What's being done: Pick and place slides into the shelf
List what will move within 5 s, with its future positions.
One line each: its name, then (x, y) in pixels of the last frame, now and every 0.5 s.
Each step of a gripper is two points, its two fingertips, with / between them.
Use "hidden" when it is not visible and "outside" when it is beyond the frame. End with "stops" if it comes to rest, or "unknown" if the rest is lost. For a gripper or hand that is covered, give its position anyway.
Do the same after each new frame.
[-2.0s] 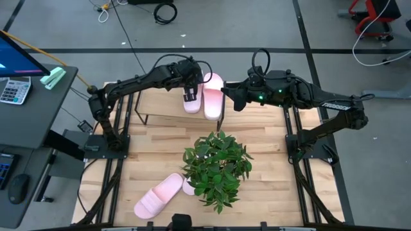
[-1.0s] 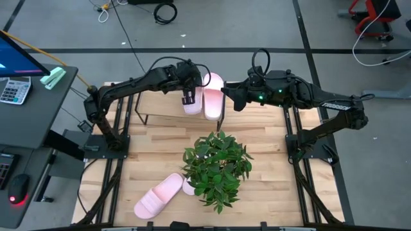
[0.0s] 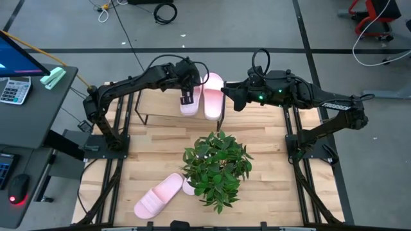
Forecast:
robot's left gripper: (194, 84)/(194, 85) (196, 84)/(196, 85) (197, 86)/(198, 90) (194, 81)/(195, 89) (182, 76)/(186, 85) (169, 108)/(172, 115) (171, 123)/(174, 130) (186, 138)/(188, 143) (181, 147)/(182, 149) (181, 151)/(182, 152) (183, 154)/(184, 155)
robot's right gripper: (221, 89)/(226, 85) (221, 89)/(226, 85) (221, 89)/(226, 85) (221, 90)/(226, 85) (222, 89)/(227, 85) (238, 94)/(243, 90) (249, 111)/(255, 105) (267, 110)/(273, 104) (270, 114)/(275, 108) (267, 115)/(272, 109) (264, 114)/(270, 110)

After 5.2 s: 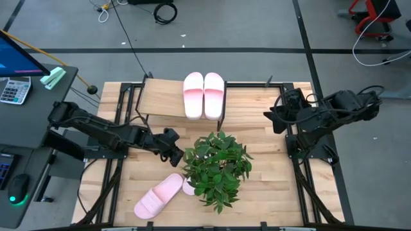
pink slide sandal with ribbed strap: (198, 172) (199, 172) (199, 172) (199, 172) (200, 172) (197, 167) (190, 154) (185, 151) stops
robot's left gripper: (185, 154)/(186, 155) (186, 156)/(188, 158) (190, 163)/(193, 167) (192, 167)/(196, 171) (194, 167)/(195, 168) (192, 160)/(192, 160) (186, 147)/(186, 147) (173, 146)/(174, 147) (172, 162)/(173, 169) (176, 161)/(177, 167) (174, 164)/(176, 168)

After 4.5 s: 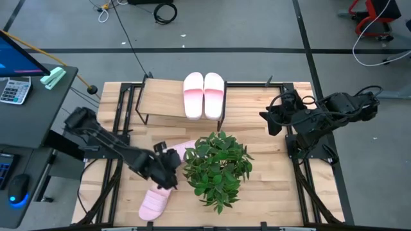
pink slide sandal with ribbed strap: (184, 151) (184, 151) (184, 151) (185, 150) (185, 149) (181, 147) (174, 137) (163, 114) (153, 86) (162, 79) (180, 89)
robot's left gripper: (176, 161)/(177, 167) (174, 164)/(176, 168) (179, 155)/(184, 165) (179, 153)/(184, 165) (181, 153)/(183, 158) (177, 155)/(179, 158) (163, 149)/(166, 151) (156, 123)/(159, 125) (147, 101)/(150, 102) (155, 91)/(159, 93) (170, 95)/(174, 98)
robot's right gripper: (259, 114)/(266, 109) (259, 117)/(265, 110) (259, 117)/(265, 110) (259, 115)/(264, 108) (258, 115)/(264, 108) (258, 115)/(264, 108) (259, 116)/(264, 109) (258, 116)/(263, 109) (252, 111)/(257, 103) (246, 95)/(250, 89) (227, 84)/(227, 84)

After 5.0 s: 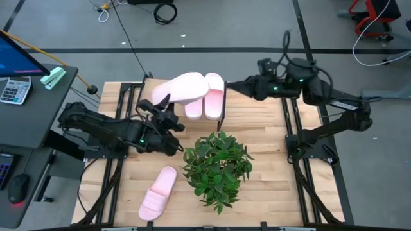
pink slide sandal with ribbed strap: (180, 89) (177, 85) (174, 81) (171, 78) (173, 79) (175, 81) (176, 82) (176, 83) (176, 82) (179, 78) (189, 77)
robot's left gripper: (170, 95)/(174, 98) (170, 88)/(172, 91) (161, 80)/(164, 83) (159, 82)/(162, 85) (161, 83)/(164, 86) (164, 86)/(167, 89) (165, 86)/(168, 90) (166, 86)/(169, 90) (166, 86)/(169, 89) (163, 84)/(171, 92) (162, 83)/(175, 96)
robot's right gripper: (227, 84)/(227, 84) (226, 91)/(224, 90) (212, 82)/(212, 83) (201, 74)/(201, 76) (200, 70)/(200, 72) (201, 69)/(201, 71) (200, 71)/(200, 71) (199, 78)/(199, 78) (199, 75)/(199, 75) (200, 73)/(200, 73) (203, 75)/(204, 75)

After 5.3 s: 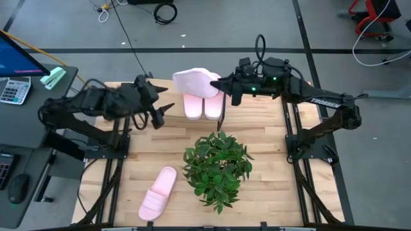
pink slide sandal with ribbed strap: (196, 83) (204, 88) (206, 86) (199, 88) (193, 92) (193, 94) (192, 95) (193, 95) (195, 94) stops
robot's left gripper: (168, 89)/(175, 103) (169, 85)/(172, 98) (170, 83)/(172, 97) (181, 76)/(183, 92) (180, 80)/(181, 95) (184, 84)/(184, 99) (184, 86)/(184, 93) (182, 86)/(182, 94) (179, 84)/(179, 95) (178, 79)/(178, 91) (187, 82)/(186, 95)
robot's right gripper: (210, 82)/(211, 81) (215, 99)/(215, 97) (219, 96)/(219, 94) (210, 103)/(210, 101) (206, 101)/(206, 99) (204, 105)/(204, 103) (205, 107)/(205, 105) (207, 105)/(207, 103) (209, 105)/(209, 103) (210, 102)/(210, 100) (208, 100)/(208, 98)

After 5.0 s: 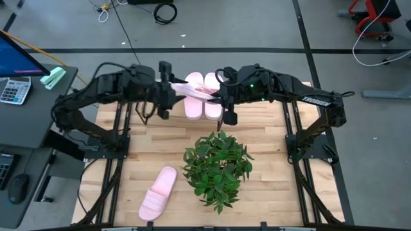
pink slide sandal with ribbed strap: (193, 91) (193, 93) (192, 93) (192, 93) (192, 91) (185, 81) (172, 81) (168, 80) (158, 74) (153, 72) (150, 71)
robot's left gripper: (187, 82)/(186, 95) (200, 90)/(198, 103) (203, 93)/(202, 105) (202, 92)/(201, 99) (201, 92)/(201, 95) (188, 82)/(188, 85) (166, 83)/(166, 86) (161, 81)/(161, 84) (152, 71)/(152, 74) (144, 68)/(144, 71) (143, 67)/(144, 70)
robot's right gripper: (208, 100)/(208, 98) (208, 100)/(208, 98) (207, 102)/(207, 100) (206, 104)/(206, 102) (206, 107)/(206, 98) (219, 102)/(220, 88) (224, 99)/(226, 88) (223, 95)/(226, 87) (224, 95)/(227, 88) (226, 98)/(229, 91) (226, 102)/(229, 95)

